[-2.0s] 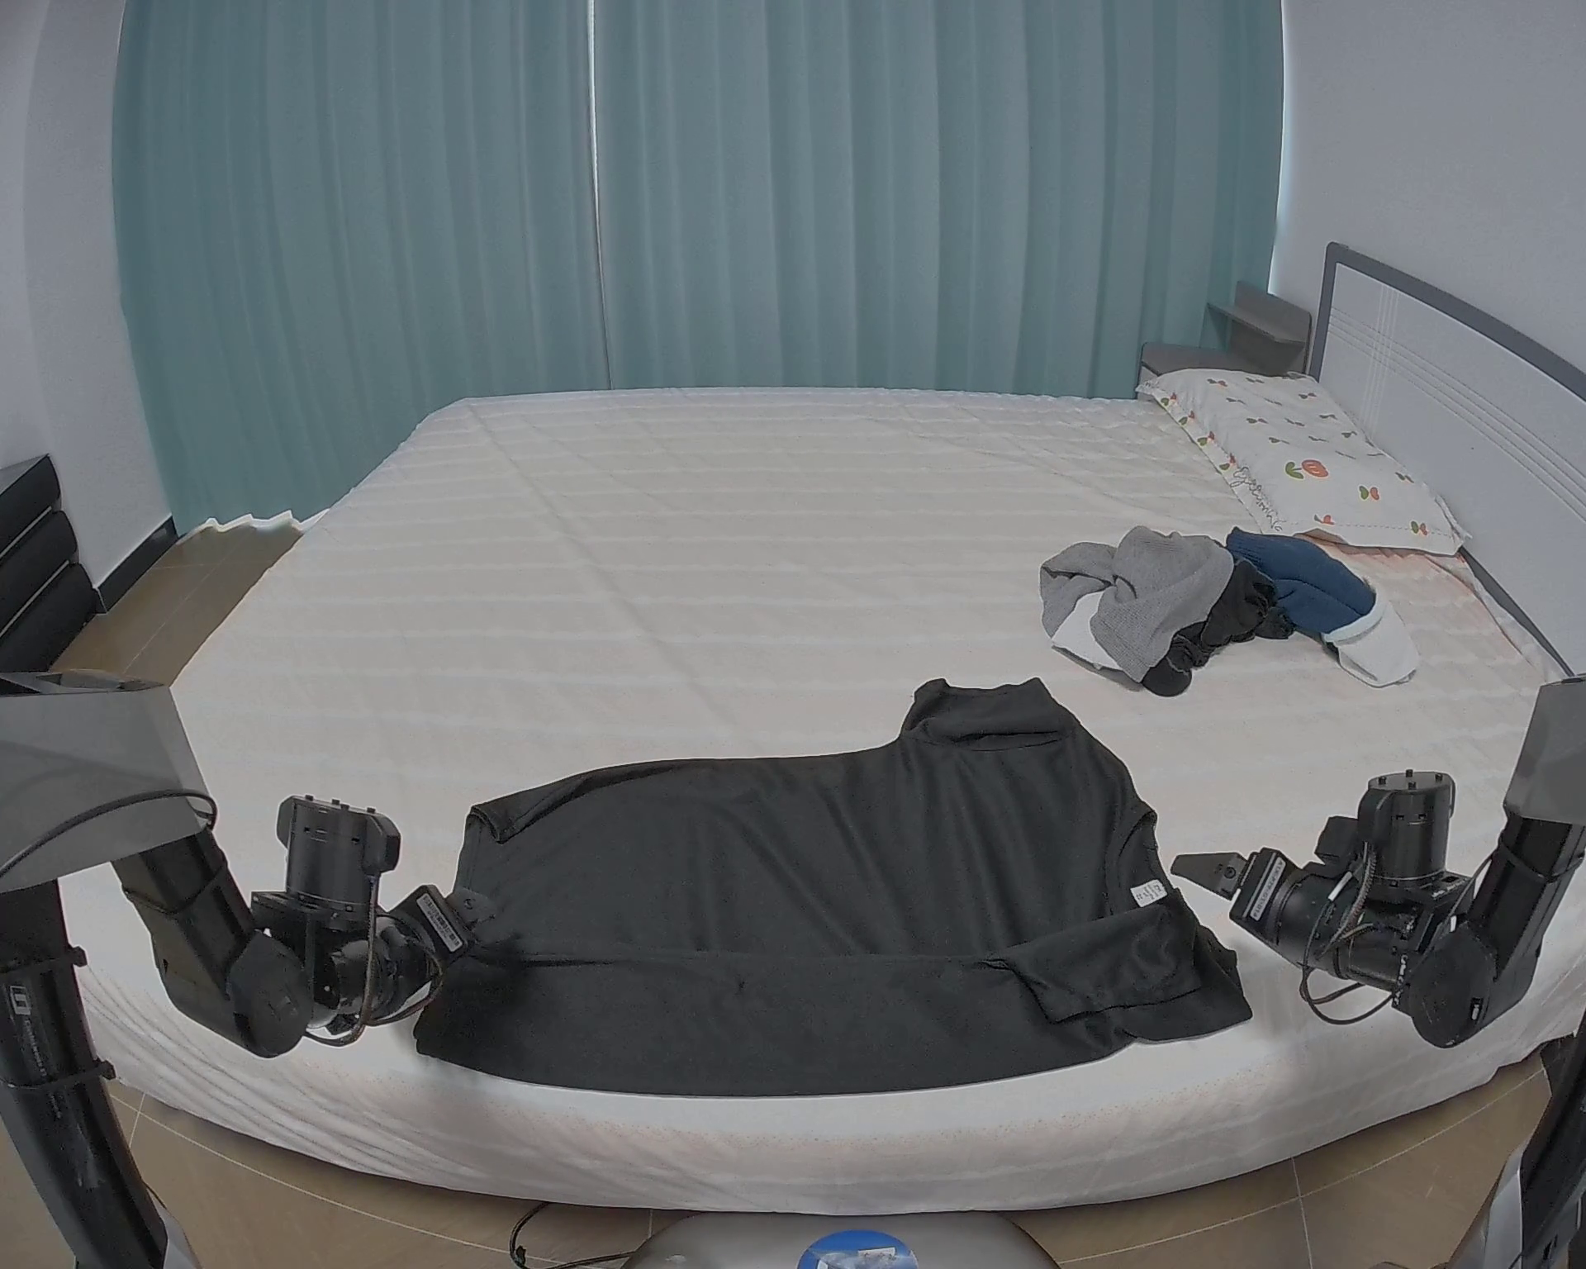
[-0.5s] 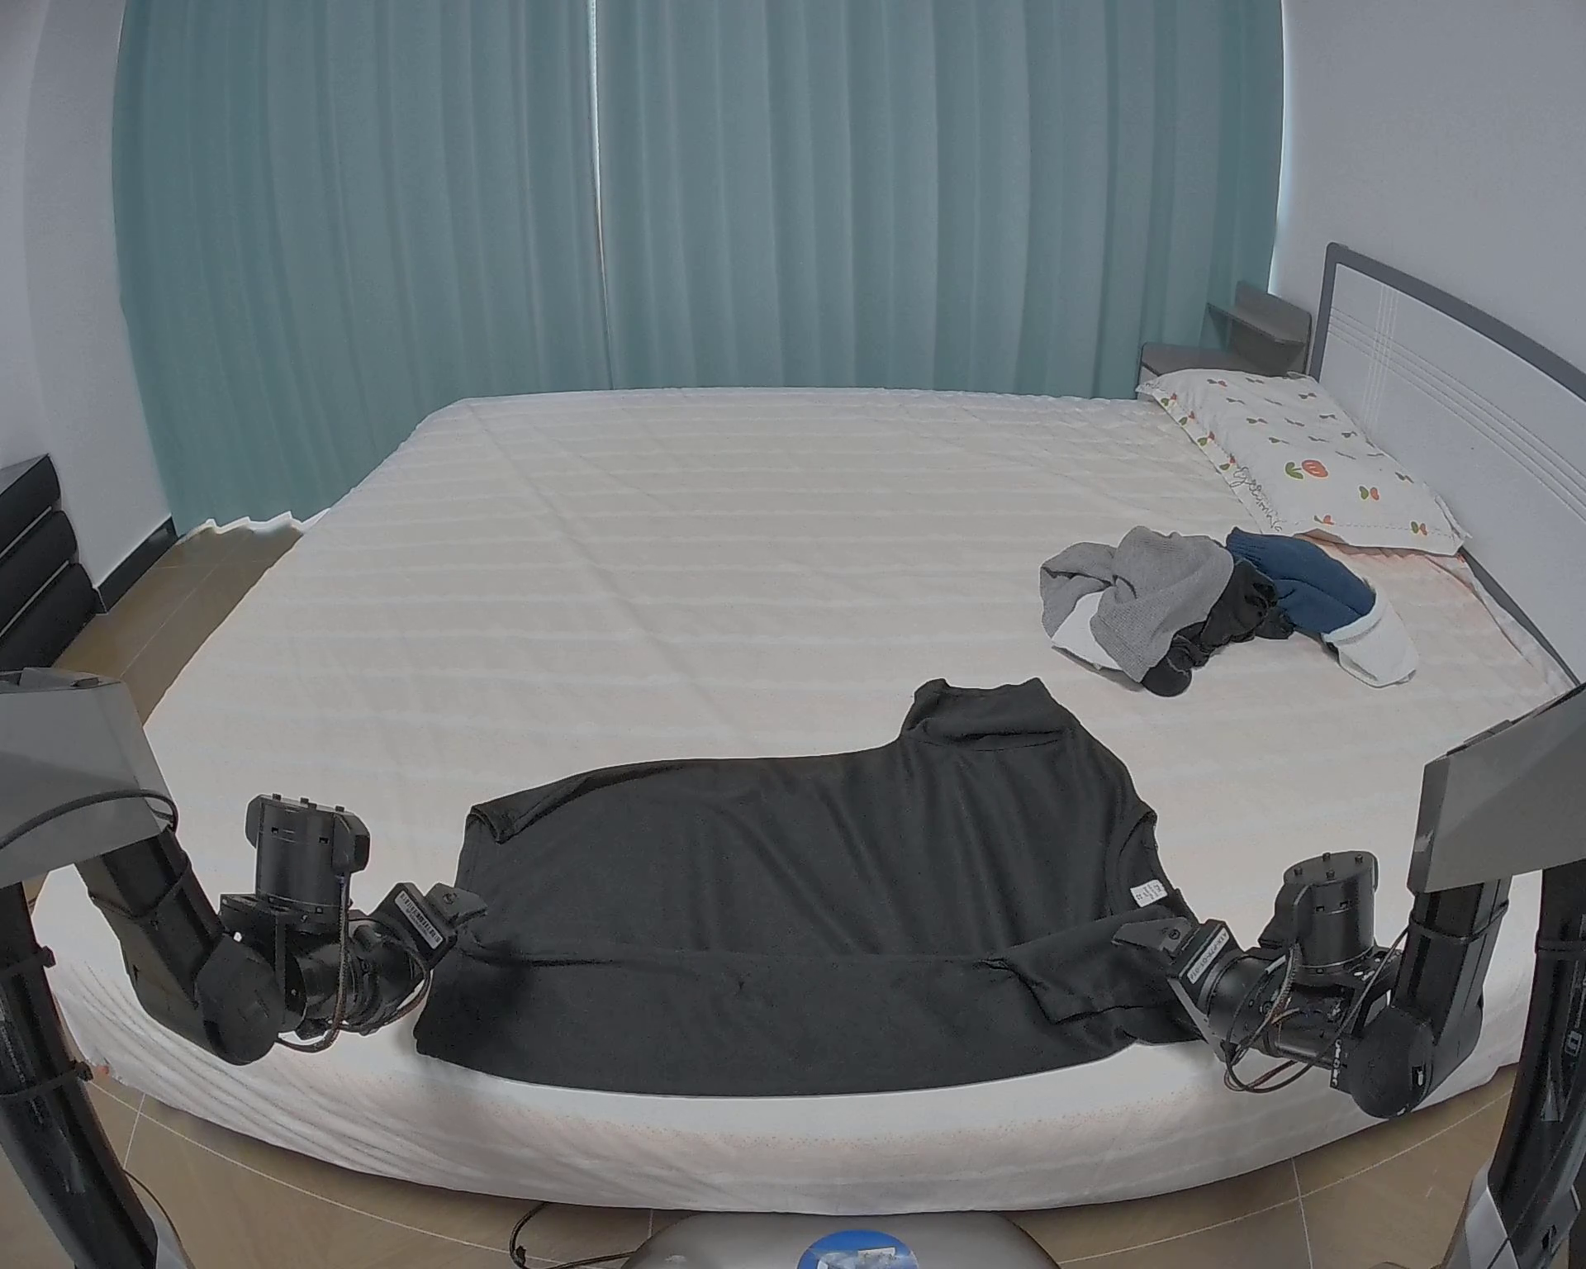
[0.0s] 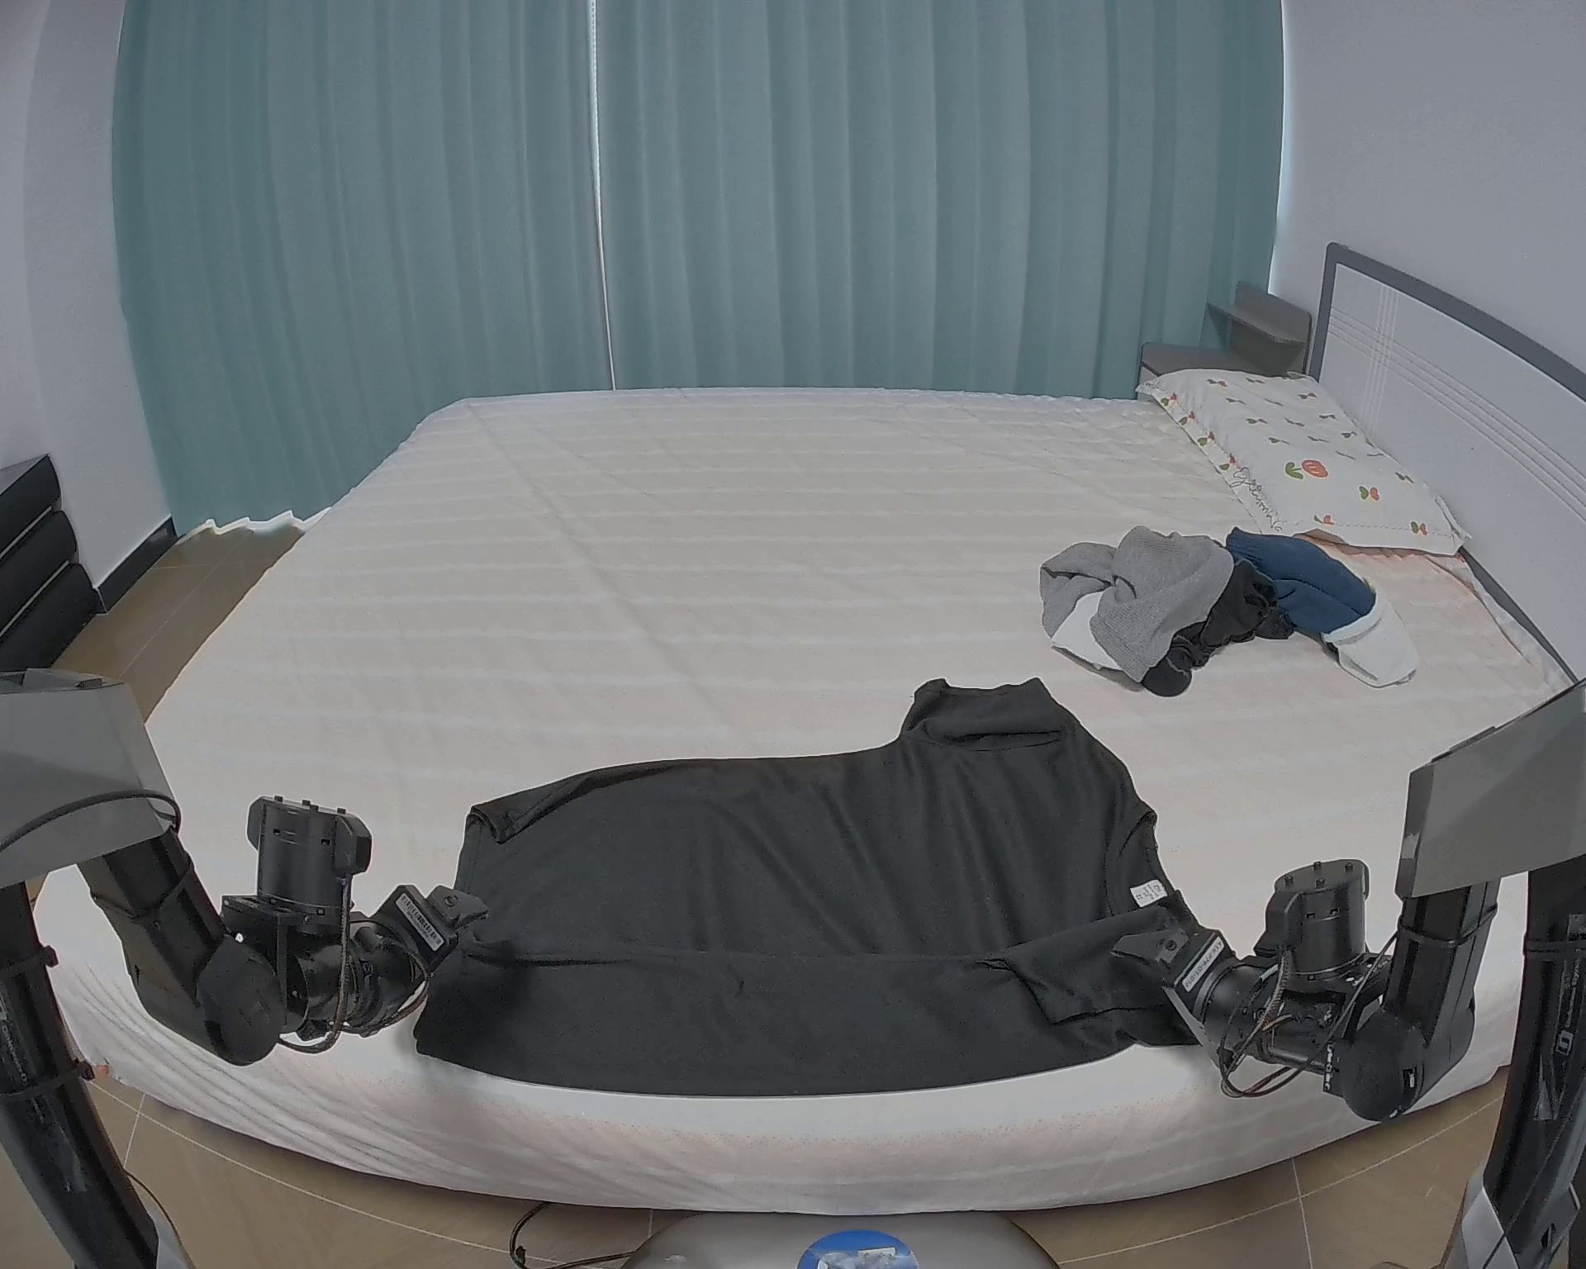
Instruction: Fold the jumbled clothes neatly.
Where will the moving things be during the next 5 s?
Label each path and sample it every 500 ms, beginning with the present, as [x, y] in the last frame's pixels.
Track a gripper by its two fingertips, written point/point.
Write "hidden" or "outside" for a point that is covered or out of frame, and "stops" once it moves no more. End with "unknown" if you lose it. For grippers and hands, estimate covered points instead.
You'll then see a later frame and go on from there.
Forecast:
black T-shirt: [848, 912] [848, 912] [850, 912] [850, 912] [850, 912] [850, 912] [850, 912] [850, 912] [850, 912] [853, 918] [869, 945]
robot's right gripper: [1126, 938]/[1173, 1006] [1155, 967]/[1158, 972] [1161, 940]/[1164, 945] [1164, 971]/[1167, 976] [1134, 969]/[1198, 1031] [1161, 861]/[1216, 936] [1145, 861]/[1193, 938] [1194, 829]/[1231, 909] [1222, 825]/[1255, 907] stops

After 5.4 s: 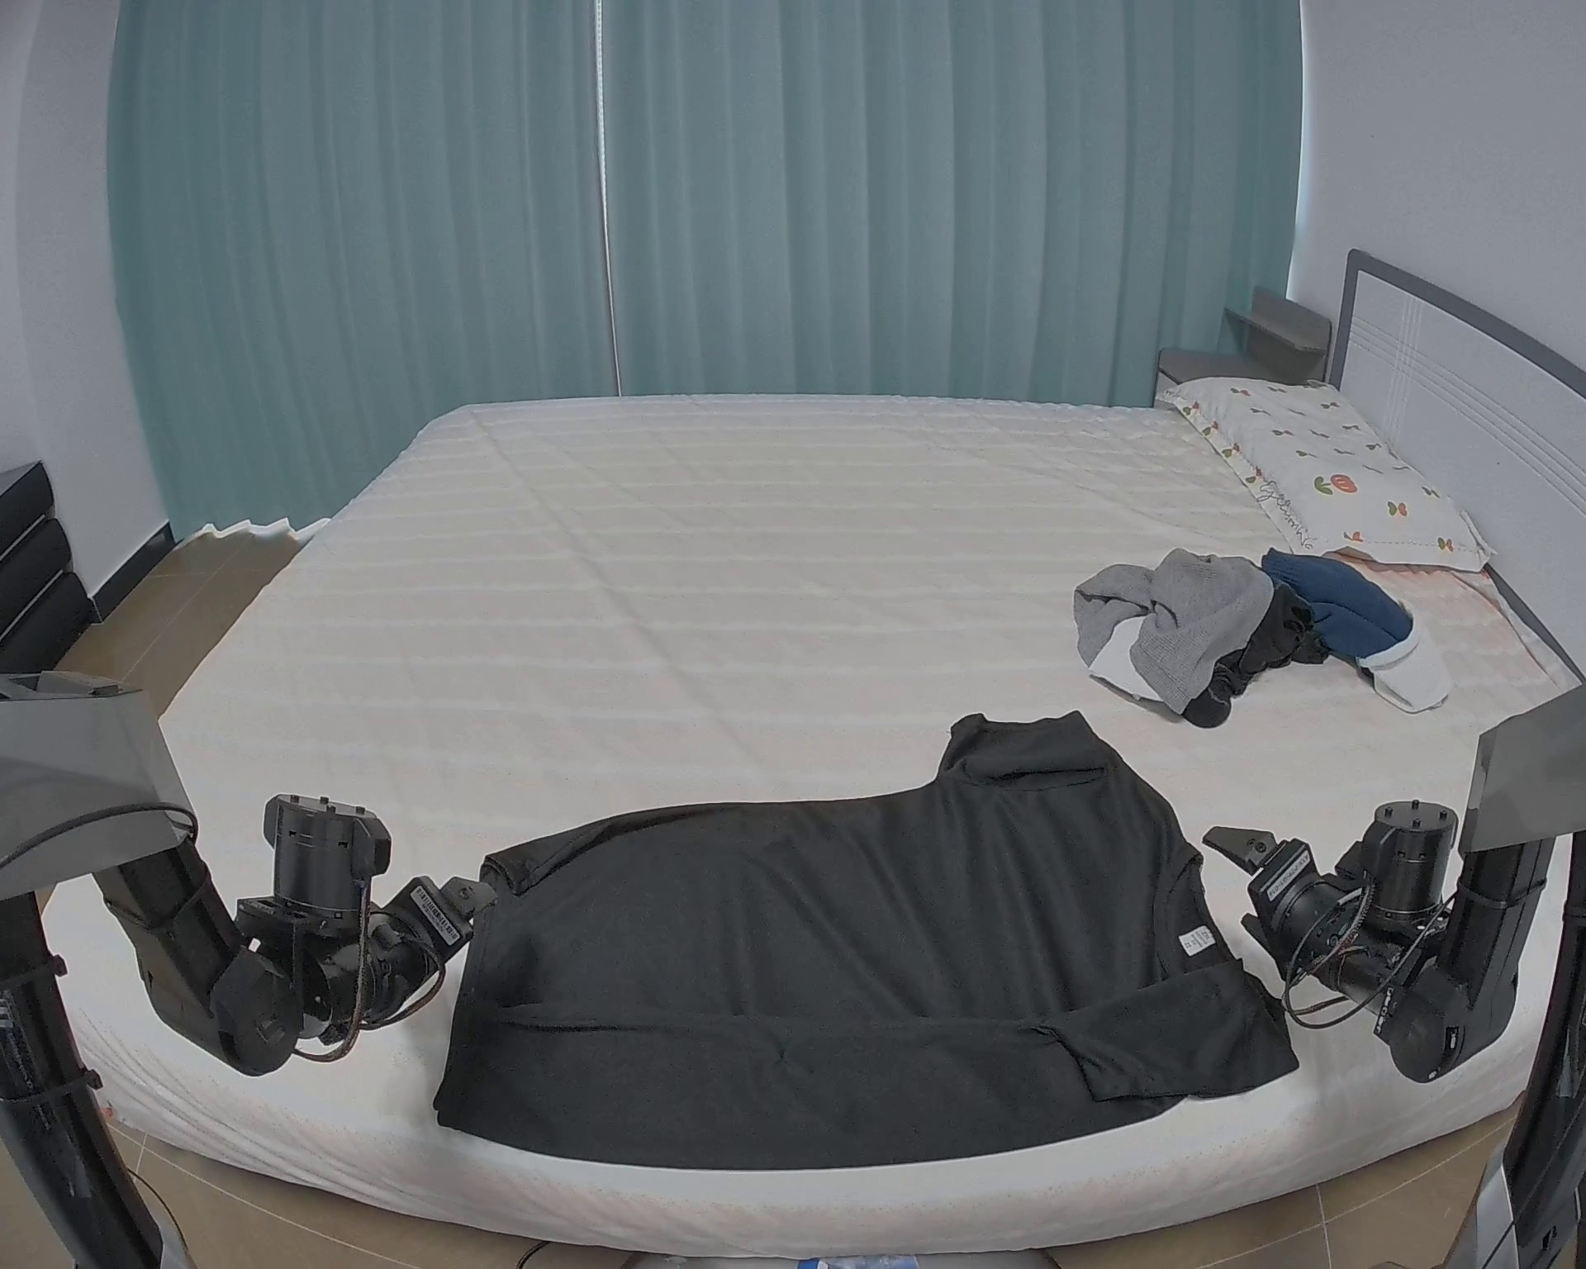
robot's left gripper: [412, 970]/[489, 899] [415, 971]/[492, 899] [424, 930]/[500, 855] [490, 904]/[571, 833] [524, 907]/[601, 840] [494, 870]/[563, 800] [476, 822]/[539, 750] [434, 807]/[496, 737] [441, 825]/[515, 781] [448, 824]/[524, 802] [476, 828]/[553, 810]
robot's right gripper: [1216, 827]/[1250, 909] [1216, 826]/[1250, 908] [1216, 828]/[1251, 910] [1217, 833]/[1251, 915] [1214, 842]/[1248, 924] [1210, 848]/[1245, 929] [1206, 853]/[1242, 934] [1205, 856]/[1241, 936] [1198, 859]/[1236, 939] [1171, 870]/[1212, 947] [1162, 873]/[1205, 950]

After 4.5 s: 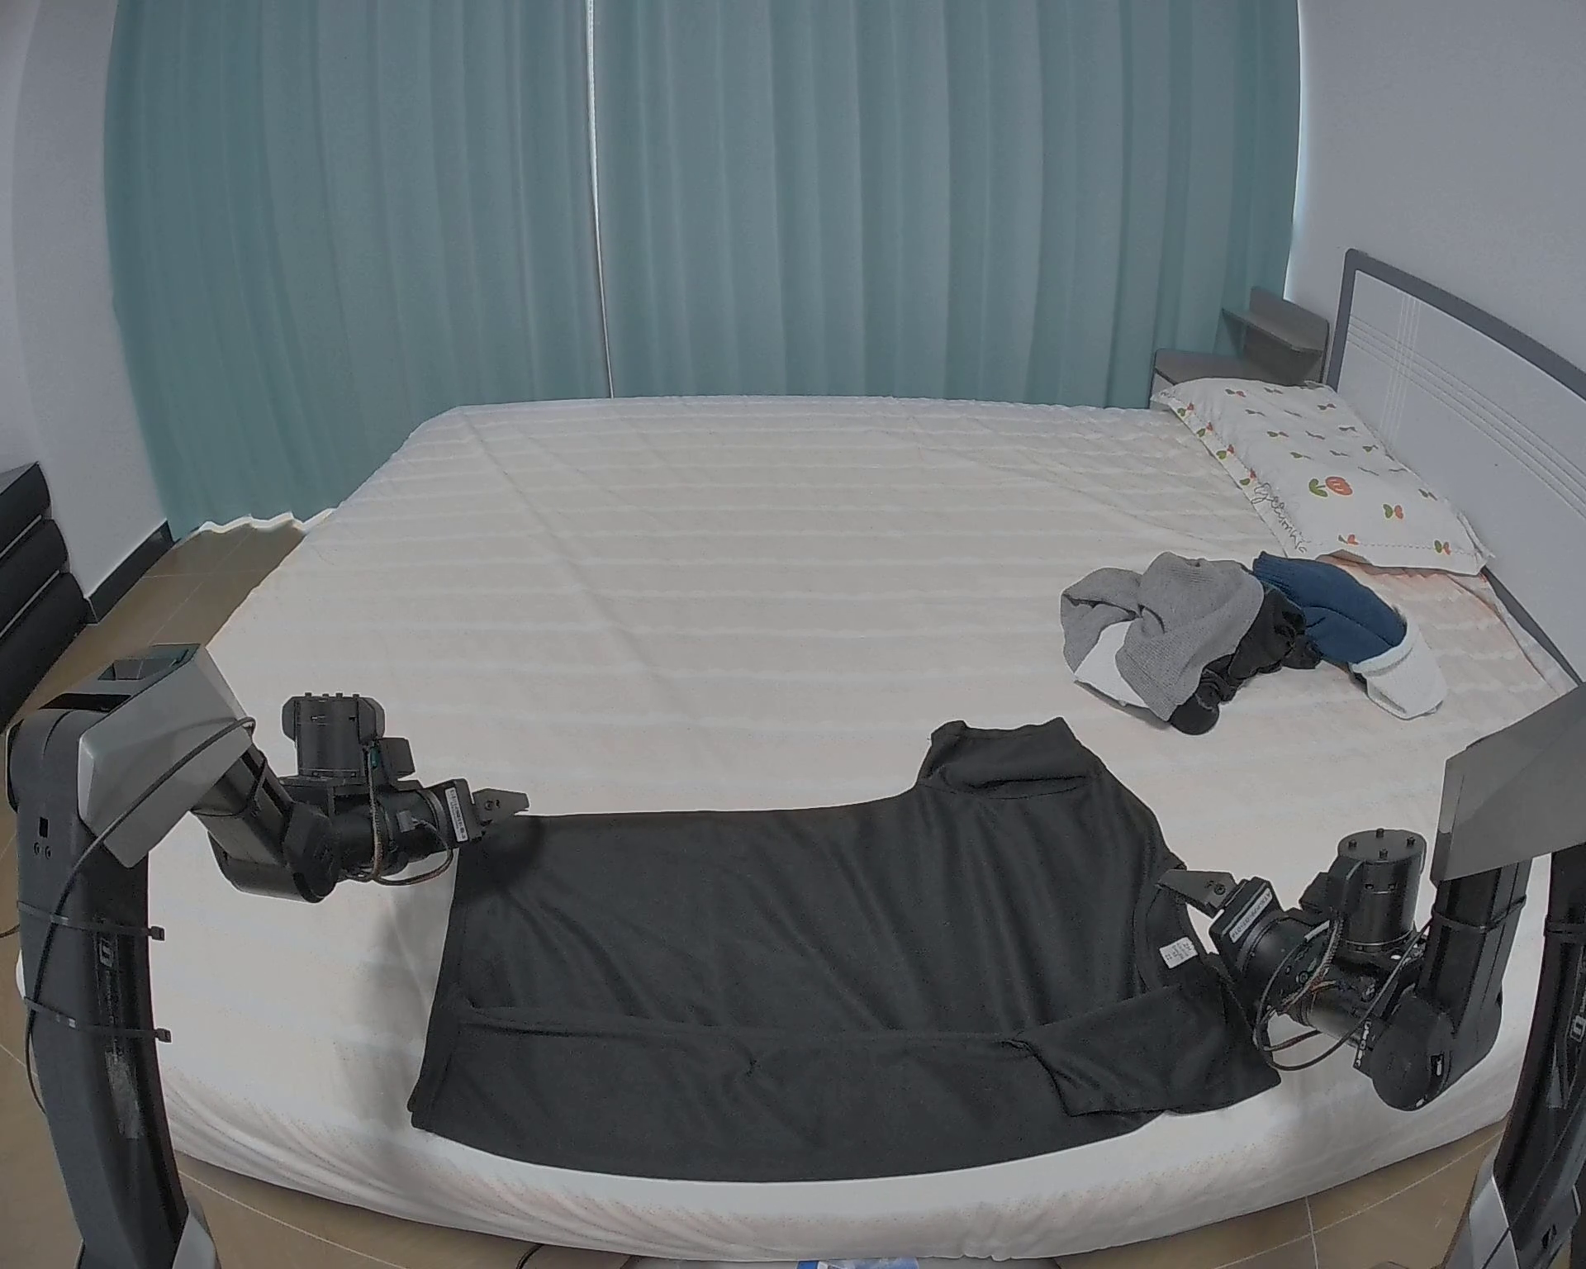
robot's left gripper: [448, 824]/[524, 802] [476, 828]/[553, 810] [475, 837]/[532, 823] [490, 833]/[494, 832] [487, 829]/[492, 827] [485, 832]/[490, 829] [485, 830]/[490, 828] [479, 823]/[484, 821] [466, 801]/[471, 798] [461, 778]/[465, 775] [458, 785]/[463, 783]
robot's right gripper: [1171, 870]/[1212, 947] [1162, 873]/[1205, 950] [1160, 875]/[1203, 951] [1127, 837]/[1192, 892] [1083, 768]/[1160, 798] [1070, 760]/[1142, 780] [1085, 764]/[1125, 780] [1123, 760]/[1126, 762] [1143, 736]/[1147, 738] [1153, 725]/[1157, 727] [1172, 730]/[1176, 733]

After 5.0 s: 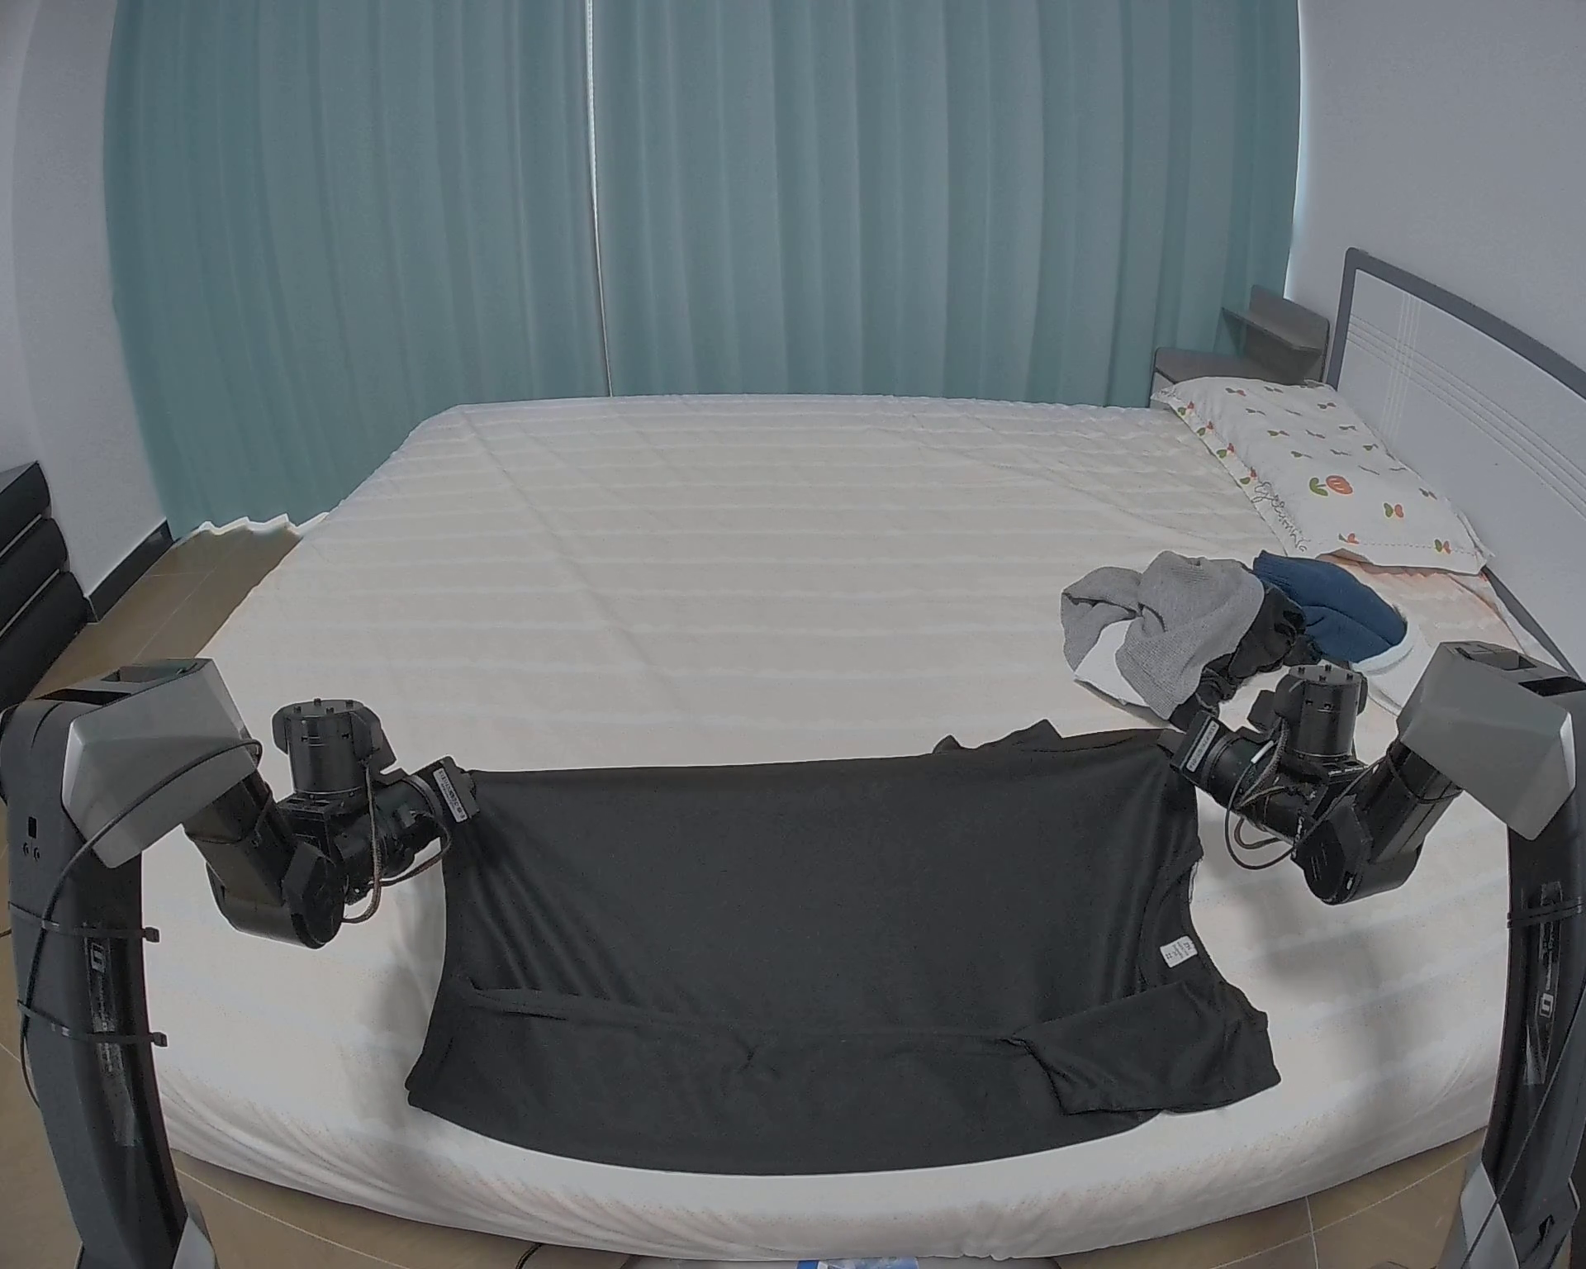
black T-shirt: [845, 949] [846, 958] [848, 967] [851, 982] [858, 1007] [862, 1019] stops
robot's left gripper: [458, 785]/[463, 783] [455, 796]/[460, 794] [450, 817]/[455, 816] [443, 839]/[449, 839] [434, 901]/[440, 901] [436, 954]/[442, 955] [392, 968]/[487, 981] [364, 950]/[450, 945] [397, 948]/[473, 905] [424, 977]/[501, 927] [446, 950]/[450, 947]
robot's right gripper: [1172, 730]/[1176, 733] [1171, 744]/[1174, 747] [1171, 801]/[1175, 803] [1185, 809]/[1188, 811] [1197, 884]/[1201, 885] [1195, 953]/[1199, 953] [1166, 937]/[1230, 950] [1197, 872]/[1251, 911] [1204, 868]/[1245, 929] [1202, 878]/[1243, 940] [1211, 867]/[1253, 929]

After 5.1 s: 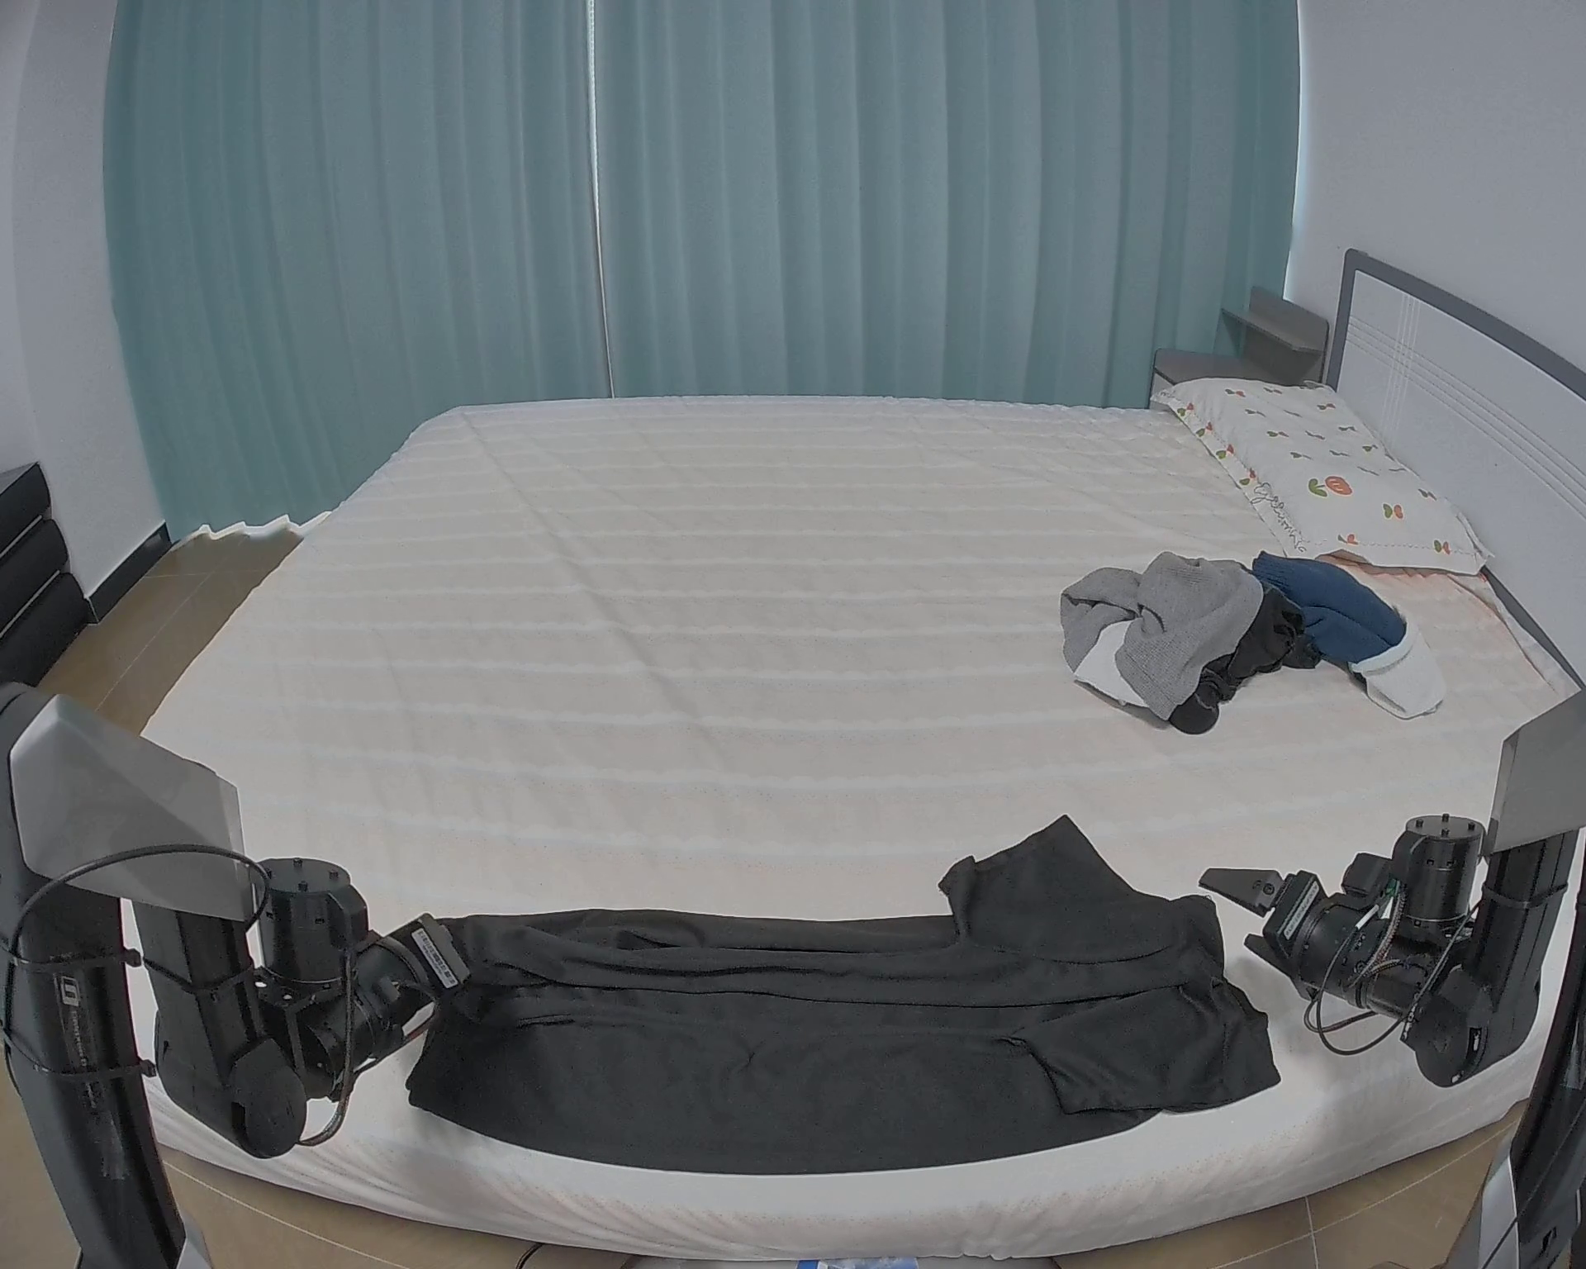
black T-shirt: [860, 1021] [851, 1015] [850, 1014] [850, 1014] [850, 1014] [850, 1014] [850, 1013] [845, 1005] [835, 987] [828, 966] [827, 951]
robot's left gripper: [438, 934]/[442, 931] [419, 876]/[423, 872] [412, 873]/[416, 870] [412, 874]/[416, 871] [412, 872]/[416, 868] [411, 872]/[416, 869] [411, 872]/[415, 868] [406, 863]/[410, 860] [390, 825]/[393, 821] [387, 795]/[390, 791] [384, 783]/[387, 779]
robot's right gripper: [1210, 868]/[1252, 930] [1188, 885]/[1239, 946] [1175, 889]/[1224, 966] [1160, 885]/[1210, 966] [1159, 873]/[1212, 951] [1152, 889]/[1207, 961] [1197, 920]/[1200, 924] [1206, 874]/[1209, 878] [1222, 814]/[1224, 818] [1217, 789]/[1219, 794] [1227, 728]/[1229, 732]

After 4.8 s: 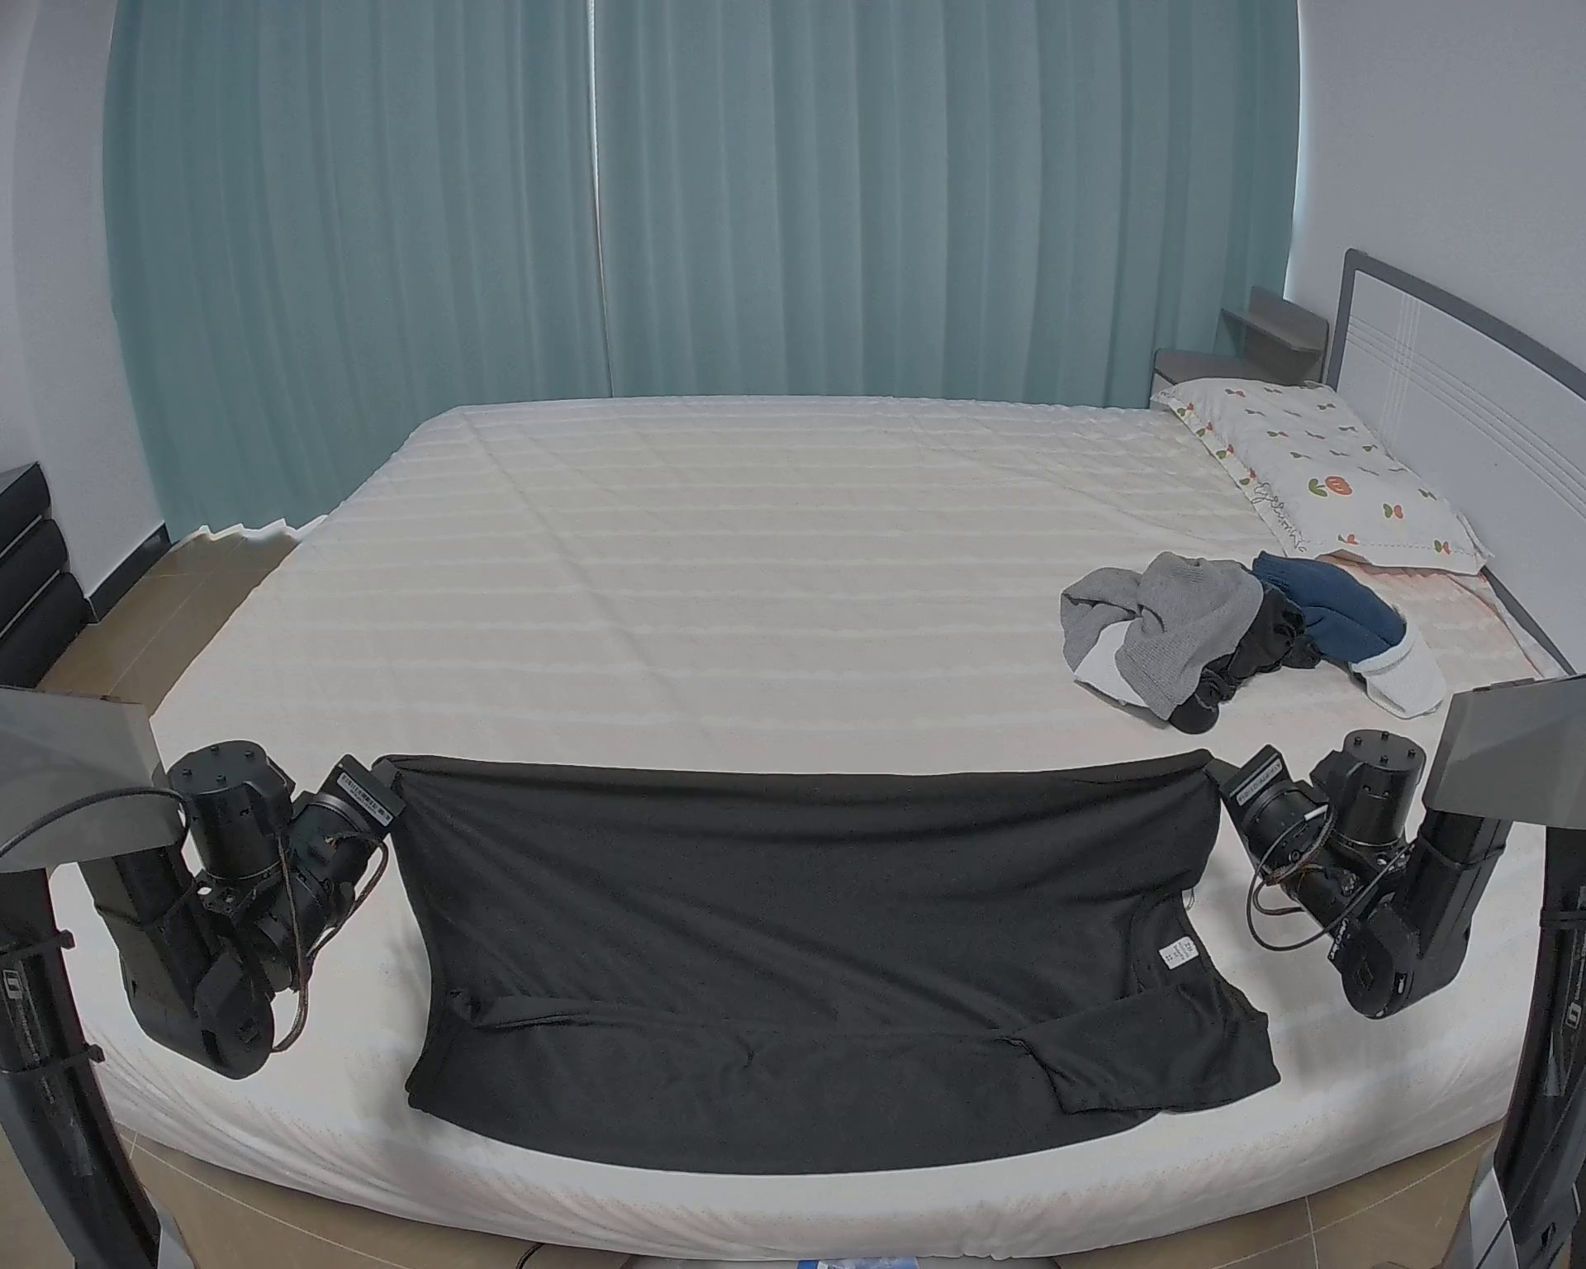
black T-shirt: [825, 954] [830, 947] [834, 964] [845, 1001] [860, 1025] stops
robot's left gripper: [383, 775]/[386, 770] [387, 784]/[390, 780] [391, 795]/[395, 792] [390, 911]/[395, 909] [391, 1004]/[432, 995] [338, 969]/[423, 926] [377, 916]/[448, 853] [390, 929]/[460, 867] [391, 931]/[462, 869] [391, 932]/[462, 871] [389, 959]/[461, 899]
robot's right gripper: [1219, 753]/[1221, 757] [1229, 720]/[1231, 724] [1226, 725]/[1228, 729] [1224, 885]/[1227, 889] [1212, 964]/[1220, 971] [1220, 842]/[1269, 901] [1131, 859]/[1192, 908] [1092, 882]/[1165, 909] [1091, 879]/[1164, 905] [1139, 893]/[1143, 895] [1178, 928]/[1181, 929]

